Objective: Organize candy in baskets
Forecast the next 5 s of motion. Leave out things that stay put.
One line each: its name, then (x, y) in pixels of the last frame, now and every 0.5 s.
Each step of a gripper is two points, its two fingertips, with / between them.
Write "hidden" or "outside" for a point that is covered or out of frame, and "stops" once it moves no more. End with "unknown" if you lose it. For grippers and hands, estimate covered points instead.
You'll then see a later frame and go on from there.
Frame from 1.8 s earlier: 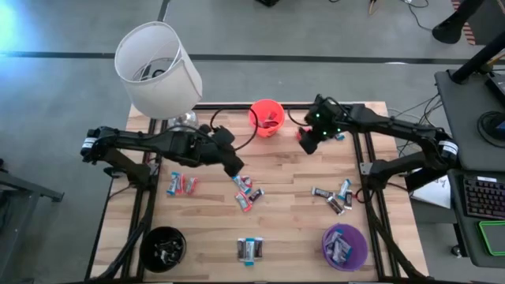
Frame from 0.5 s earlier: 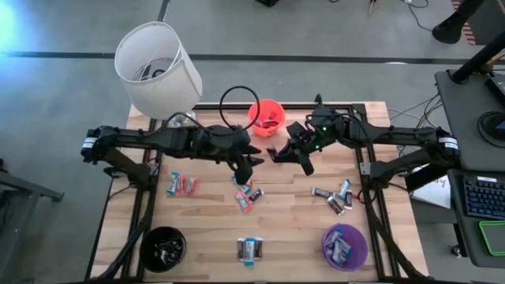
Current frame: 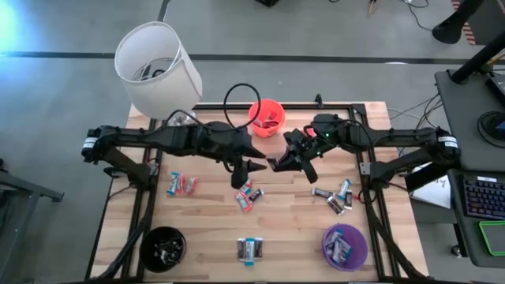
robot's left gripper: (266, 159)/(266, 168) (270, 153)/(270, 161) (270, 154)/(270, 156) (270, 154)/(270, 154) (269, 156)/(269, 156) (267, 157)/(267, 157) (270, 153)/(270, 153) stops
robot's right gripper: (274, 169)/(274, 169) (274, 170)/(274, 170) (273, 169)/(273, 168) (272, 168)/(272, 167) (272, 167)/(270, 162) (273, 168)/(271, 161) (270, 159)/(270, 157) (270, 156)/(270, 156) stops

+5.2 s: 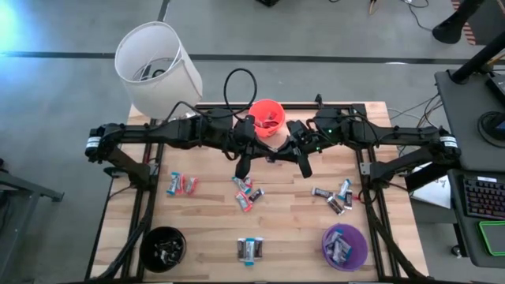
dark brown candy bar: (271, 156) (267, 159) (238, 181) (200, 203) hidden hidden hidden hidden (165, 248) stops
robot's left gripper: (274, 154)/(274, 155) (272, 155)/(272, 155) (242, 182)/(242, 182) (199, 206)/(199, 206) (177, 230)/(177, 230) (162, 250)/(162, 250) (164, 247)/(165, 249) (179, 228)/(184, 232) (197, 189)/(202, 192) (203, 166)/(208, 169) (203, 167)/(208, 170)
robot's right gripper: (271, 156)/(270, 155) (273, 159)/(272, 153) (283, 161)/(282, 155) (283, 164)/(282, 158) (284, 164)/(283, 158) (284, 164)/(283, 158) (283, 164)/(282, 157) (283, 163)/(282, 157) (270, 172)/(270, 166) (261, 180)/(259, 174) (258, 185)/(256, 179)

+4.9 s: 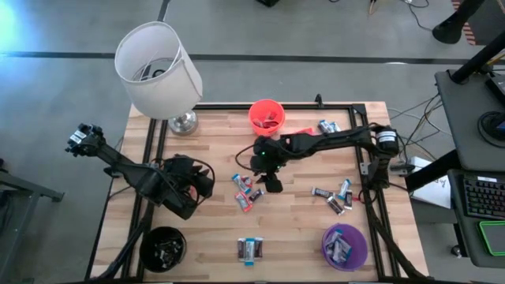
dark brown candy bar: (256, 195) (256, 195) (256, 195) (257, 193) (257, 186) (245, 167) (243, 158) (241, 157) stops
robot's left gripper: (203, 167)/(208, 170) (203, 167)/(209, 170) (203, 167)/(209, 170) (203, 167)/(209, 170) (205, 164)/(210, 167) (210, 155)/(217, 161) (226, 167)/(231, 175) (229, 158)/(235, 166) (234, 149)/(239, 158) (238, 154)/(239, 157) (238, 155)/(239, 156)
robot's right gripper: (257, 182)/(255, 176) (259, 194)/(257, 188) (259, 195)/(257, 190) (259, 193)/(258, 190) (264, 190)/(264, 189) (250, 170)/(250, 169) (247, 156)/(247, 156) (245, 158)/(245, 157) stops

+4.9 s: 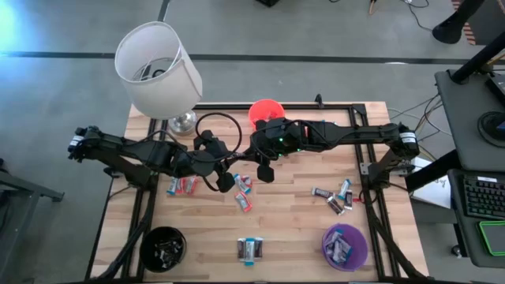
dark brown candy bar: (238, 156) (236, 164) (221, 187) (184, 225) (166, 242) stops
robot's left gripper: (238, 155)/(239, 156) (236, 157)/(237, 158) (218, 187)/(218, 188) (187, 221)/(187, 222) (142, 247)/(143, 248) (145, 246)/(148, 250) (189, 201)/(193, 205) (193, 164)/(198, 168) (192, 153)/(196, 158) (174, 129)/(179, 133) (169, 126)/(174, 130)
robot's right gripper: (242, 158)/(242, 157) (246, 162)/(246, 153) (255, 164)/(255, 155) (257, 164)/(257, 156) (258, 165)/(258, 157) (258, 165)/(258, 157) (259, 165)/(258, 157) (265, 164)/(267, 157) (261, 168)/(264, 162) (290, 164)/(294, 157) (305, 179)/(308, 172)

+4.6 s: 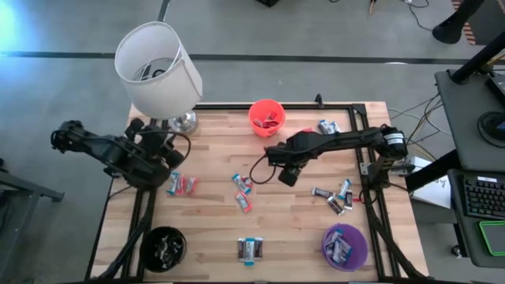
dark brown candy bar: (322, 192) (322, 192) (322, 192) (322, 192) (322, 192) (322, 192) (323, 192) (322, 191) (310, 188) (284, 178) (255, 171)
robot's left gripper: (172, 128)/(177, 132) (169, 126)/(174, 130) (170, 124)/(175, 128) (173, 125)/(178, 129) (173, 125)/(179, 129) (173, 125)/(179, 129) (173, 125)/(178, 129) (173, 125)/(178, 129) (174, 125)/(180, 129) (182, 136)/(189, 142) (205, 145)/(211, 150)
robot's right gripper: (293, 167)/(297, 160) (306, 183)/(309, 176) (319, 190)/(321, 184) (324, 193)/(325, 186) (324, 194)/(325, 187) (324, 196)/(325, 189) (323, 196)/(325, 190) (323, 193)/(323, 193) (314, 192)/(314, 191) (282, 180)/(283, 179) (253, 174)/(253, 173)

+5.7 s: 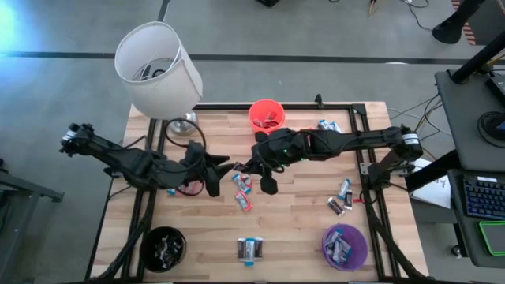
dark brown candy bar: (242, 168) (241, 168) (241, 169) (236, 173) (229, 180) (209, 198) (180, 226) (160, 243) stops
robot's left gripper: (230, 159)/(235, 165) (236, 164)/(240, 171) (240, 165)/(242, 168) (241, 166)/(241, 167) (236, 169)/(236, 169) (205, 200)/(205, 200) (173, 228)/(173, 228) (165, 233)/(165, 234) (159, 232)/(160, 236) (179, 203)/(181, 208) (192, 164)/(195, 168)
robot's right gripper: (243, 171)/(243, 169) (242, 172)/(242, 171) (242, 173)/(242, 172) (242, 173)/(242, 171) (244, 177)/(243, 169) (250, 179)/(250, 171) (252, 176)/(252, 169) (253, 174)/(253, 166) (253, 174)/(253, 166) (252, 168)/(254, 160) (255, 185)/(259, 179)

